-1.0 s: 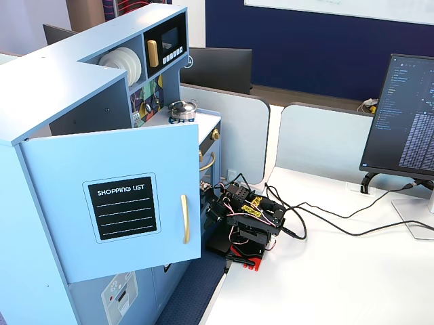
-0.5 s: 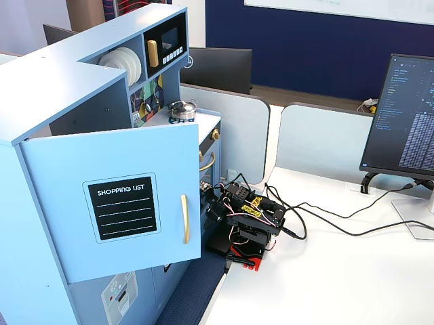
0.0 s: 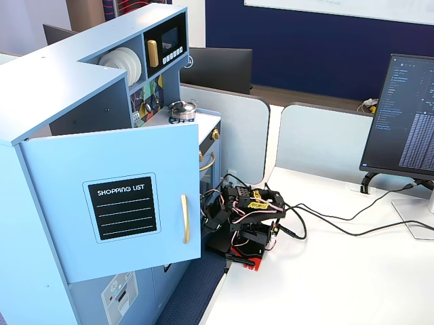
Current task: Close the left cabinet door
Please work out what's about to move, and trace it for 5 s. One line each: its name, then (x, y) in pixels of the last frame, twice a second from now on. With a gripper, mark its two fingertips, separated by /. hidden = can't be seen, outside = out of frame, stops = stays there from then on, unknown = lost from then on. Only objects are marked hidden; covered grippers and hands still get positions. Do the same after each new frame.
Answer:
light blue cabinet door with shopping list: (119, 201) (119, 201) (119, 201) (118, 199) (108, 189) (99, 180) (89, 177) stops
black robot gripper: (192, 237)/(197, 242) (222, 267)/(232, 271) (221, 279)/(231, 283) (198, 280)/(208, 287) (164, 250)/(171, 258) (135, 223)/(140, 231) (129, 206)/(132, 215) (162, 208)/(163, 215) (180, 212)/(183, 219) (193, 215)/(198, 222) (201, 217)/(206, 224)

